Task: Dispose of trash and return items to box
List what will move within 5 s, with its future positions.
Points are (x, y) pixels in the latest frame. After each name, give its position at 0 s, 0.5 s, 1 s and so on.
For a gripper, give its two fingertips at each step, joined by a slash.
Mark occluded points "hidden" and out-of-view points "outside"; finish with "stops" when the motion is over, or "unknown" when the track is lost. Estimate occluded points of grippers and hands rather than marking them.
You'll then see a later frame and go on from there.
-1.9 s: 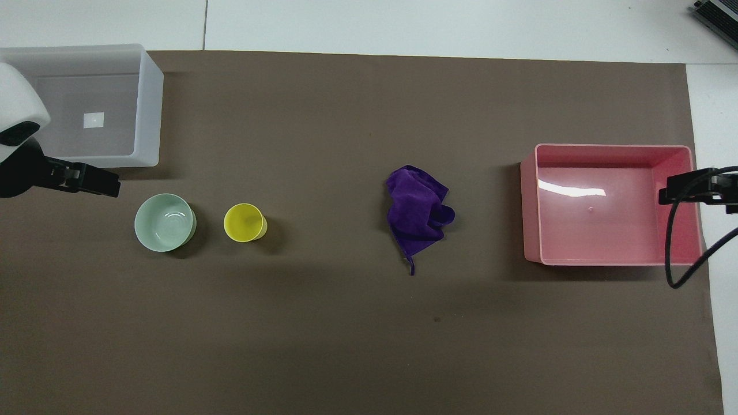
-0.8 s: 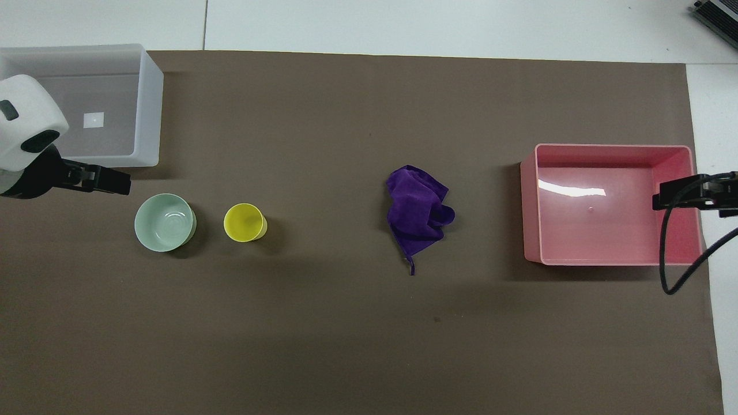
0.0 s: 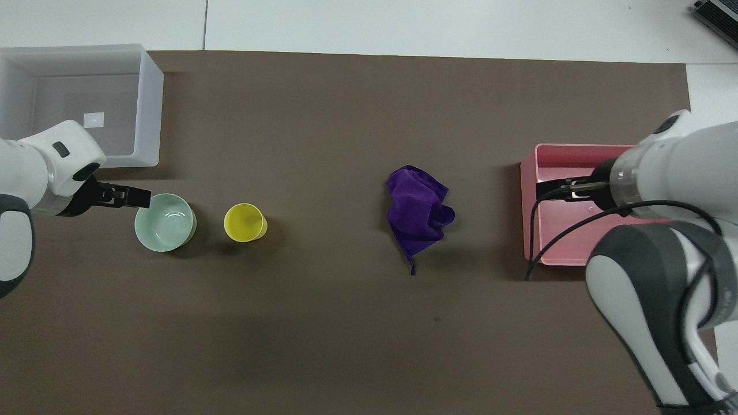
pale green bowl: (166, 222) (166, 222) (166, 222) (166, 222) (176, 220) (166, 204) (128, 175) (94, 139) (72, 107) (71, 99) (80, 103)
purple cloth: (419, 213) (419, 213) (419, 213) (419, 213) (416, 212) (417, 211) (423, 209) (437, 204) (468, 195) (550, 174) (600, 182)
robot's left gripper: (143, 199)/(91, 196) (151, 209)/(105, 207) (156, 210)/(112, 209) (160, 214)/(129, 214) (150, 216)/(149, 217) (136, 201)/(134, 201) (99, 176)/(98, 176) (60, 136)/(59, 136) (34, 107)/(33, 107) (36, 104)/(35, 104) (45, 104)/(44, 104)
robot's right gripper: (592, 190)/(540, 192) (505, 184)/(459, 187) (459, 186)/(416, 189) (434, 189)/(394, 193) (430, 194)/(391, 201) (422, 197)/(399, 203) (417, 199)/(413, 200) (437, 193)/(433, 194) (471, 184)/(466, 185) (560, 158)/(554, 158) (644, 165)/(638, 166)

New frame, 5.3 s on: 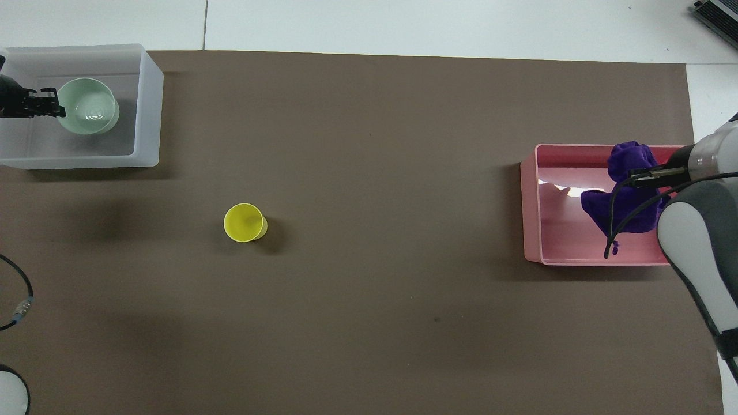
yellow cup: (246, 222) (246, 222) (246, 222) (246, 222) (246, 222) (246, 222) (246, 222) (245, 221) (230, 199) (203, 160) (138, 114)
purple cloth: (624, 194) (607, 205) (597, 210) (592, 214) stops
robot's left gripper: (56, 109)/(55, 110) (60, 112)/(56, 113) (71, 102)/(34, 110) (81, 111)/(36, 113) (136, 139)/(90, 140) (213, 179)/(170, 177) (237, 206)/(195, 200) (243, 215)/(213, 211) (227, 205)/(226, 205) (187, 161)/(186, 161) (116, 113)/(115, 113)
robot's right gripper: (639, 180)/(634, 180) (620, 193)/(615, 193) (606, 200)/(602, 200) (617, 198)/(590, 199) (639, 183)/(591, 182) (668, 177)/(612, 173) (708, 193)/(646, 185) (728, 209)/(662, 200) (719, 212)/(654, 204) (712, 210)/(648, 202) (711, 210)/(647, 203)

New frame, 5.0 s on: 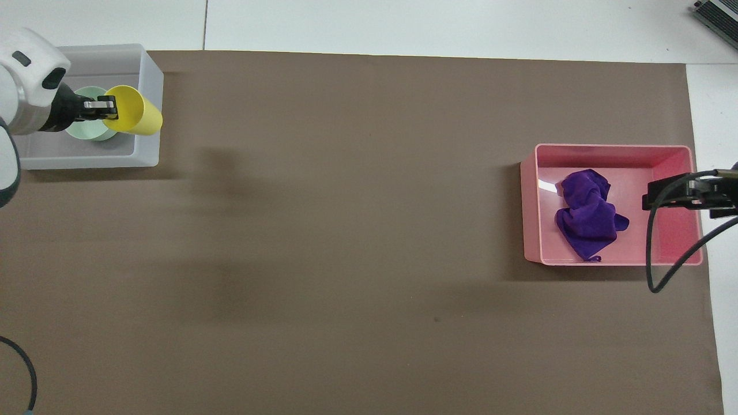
yellow cup: (133, 111) (80, 88) (61, 86) (72, 101) (85, 112) stops
robot's left gripper: (110, 111)/(108, 111) (41, 81)/(40, 81) (27, 89)/(25, 90) (51, 101)/(49, 101) (65, 112)/(64, 113) (77, 108)/(50, 112) (80, 104)/(33, 104) (113, 136)/(62, 130) (115, 153)/(62, 145) (87, 162)/(28, 152) (91, 181)/(28, 170)
robot's right gripper: (711, 210)/(647, 203) (719, 211)/(654, 203) (728, 213)/(662, 205) (712, 210)/(648, 203) (709, 208)/(646, 201) (708, 210)/(645, 202) (707, 210)/(644, 203) (706, 210)/(644, 202) (706, 207)/(644, 199) (706, 207)/(643, 200) (727, 218)/(662, 209)

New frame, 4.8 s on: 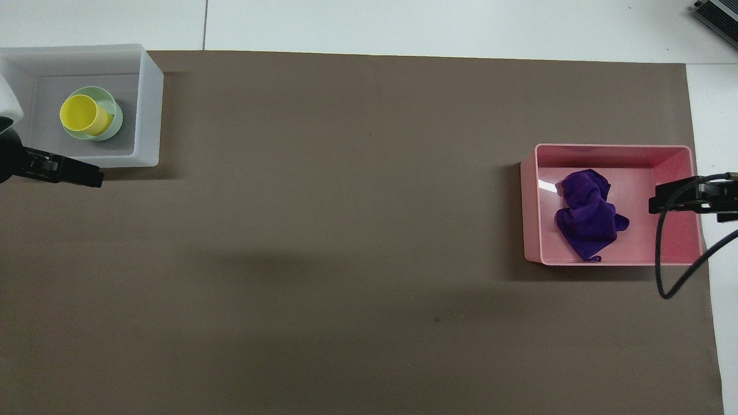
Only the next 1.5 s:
robot's left gripper: (94, 178)/(34, 167) (90, 185)/(25, 174) (94, 193)/(28, 189) unknown

